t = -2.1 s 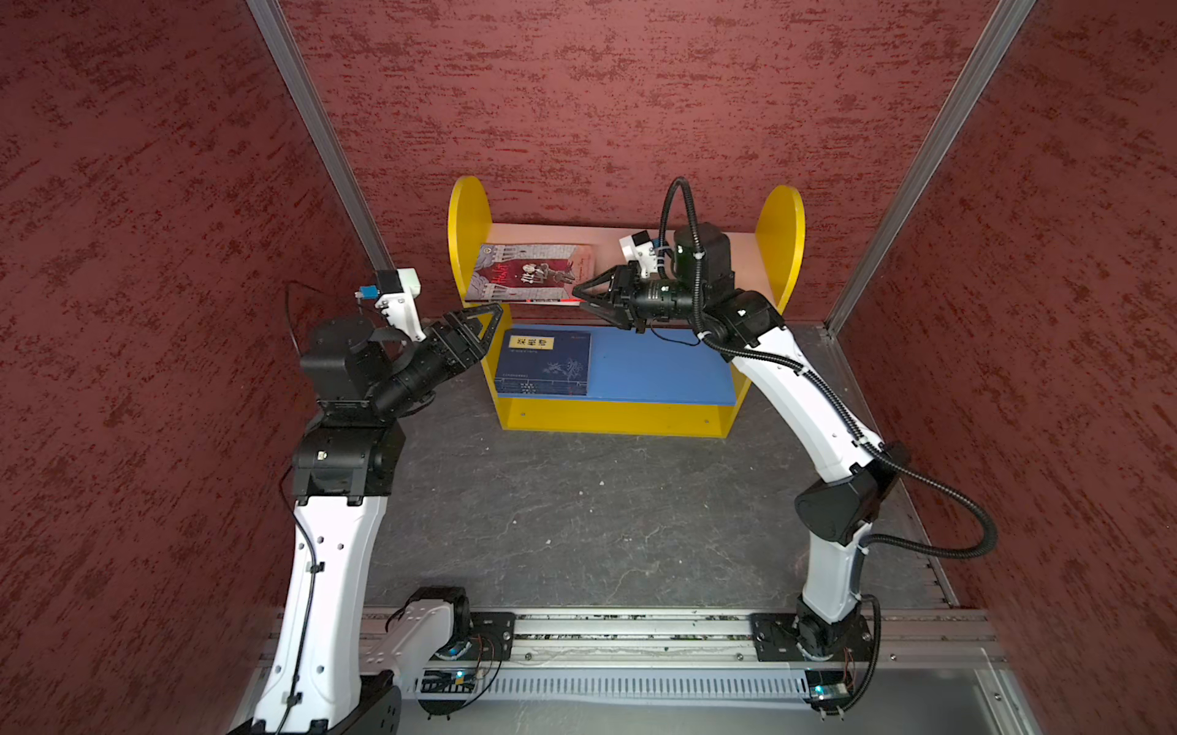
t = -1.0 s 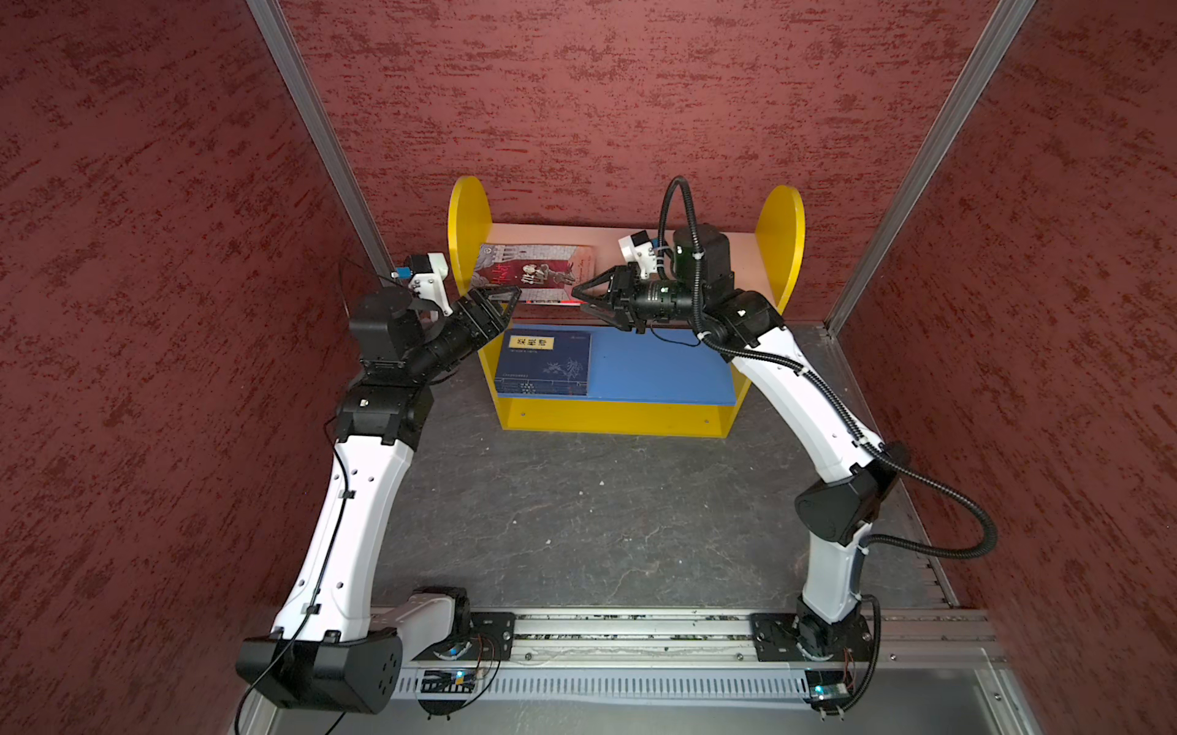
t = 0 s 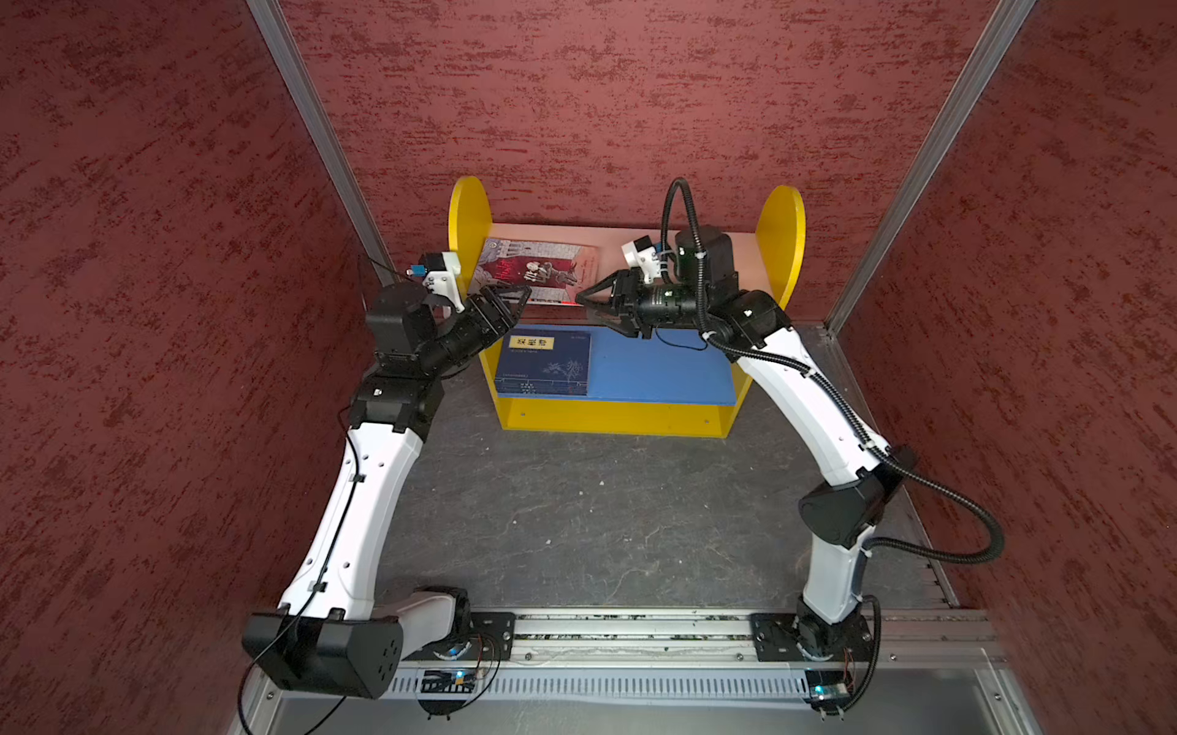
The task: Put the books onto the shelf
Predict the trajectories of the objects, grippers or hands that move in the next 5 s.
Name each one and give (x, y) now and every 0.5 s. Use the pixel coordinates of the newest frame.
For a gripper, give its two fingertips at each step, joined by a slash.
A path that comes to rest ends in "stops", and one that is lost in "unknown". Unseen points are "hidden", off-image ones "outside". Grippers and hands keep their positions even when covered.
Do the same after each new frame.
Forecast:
robot's left gripper: (511, 304)/(528, 288) (515, 315)/(528, 296) (511, 306)/(523, 286) (511, 306)/(523, 286) (517, 306)/(530, 286) (526, 305)/(538, 284) (529, 296)/(540, 275) (467, 279)/(484, 270) (451, 355)/(484, 345) (458, 373)/(491, 364) (468, 372)/(496, 363)
robot's right gripper: (582, 295)/(591, 309) (597, 298)/(608, 311) (600, 275)/(612, 288) (591, 276)/(603, 289) (584, 271)/(596, 285) (588, 268)/(600, 282) (597, 253)/(609, 265) (613, 293)/(625, 295) (578, 332)/(593, 330) (569, 306)/(584, 304) (560, 311)/(575, 310)

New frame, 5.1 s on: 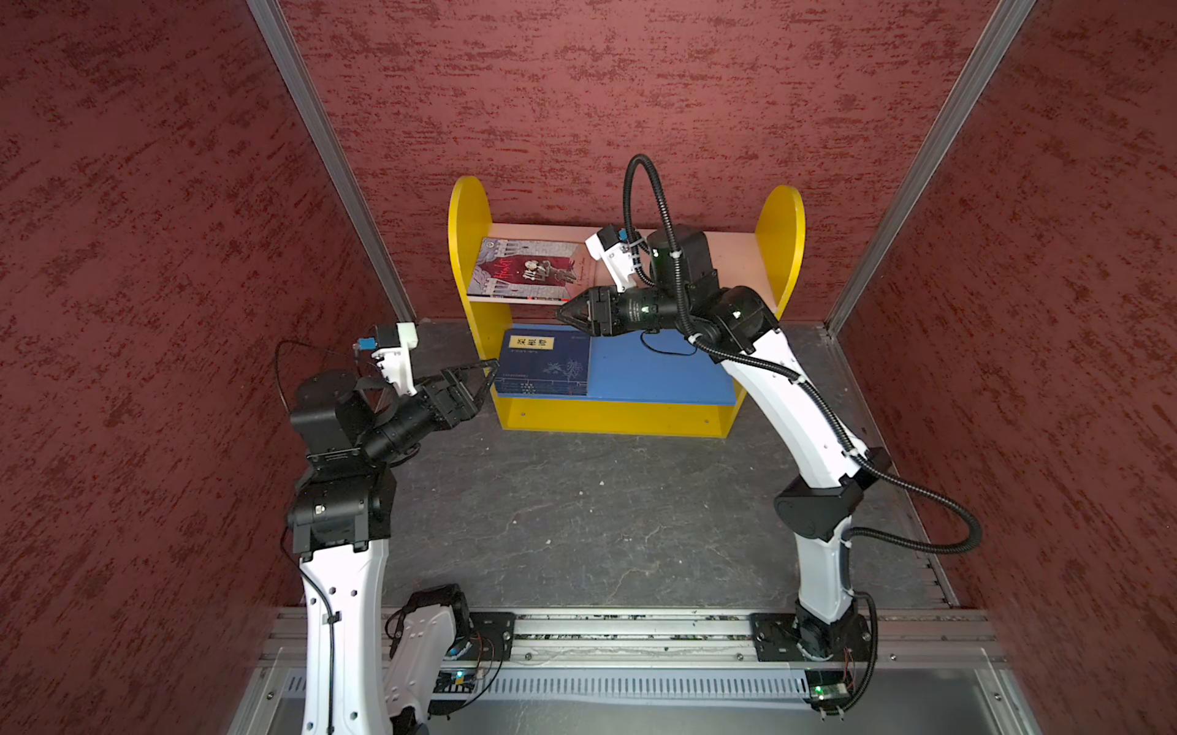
robot's left gripper: (468, 372)/(496, 363) (469, 374)/(497, 365) (469, 375)/(497, 365) (462, 388)/(500, 383) (456, 420)/(497, 414) (472, 429)/(510, 429) (472, 427)/(510, 428) (459, 417)/(498, 413) (457, 416)/(497, 414) (458, 407)/(499, 405) (465, 408)/(506, 407)
robot's right gripper: (561, 311)/(575, 309) (568, 308)/(583, 306) (566, 310)/(581, 309) (599, 370)/(631, 359) (684, 398)/(726, 388) (743, 413)/(788, 419) (769, 415)/(814, 427) (779, 424)/(823, 437) (782, 413)/(827, 425) stops

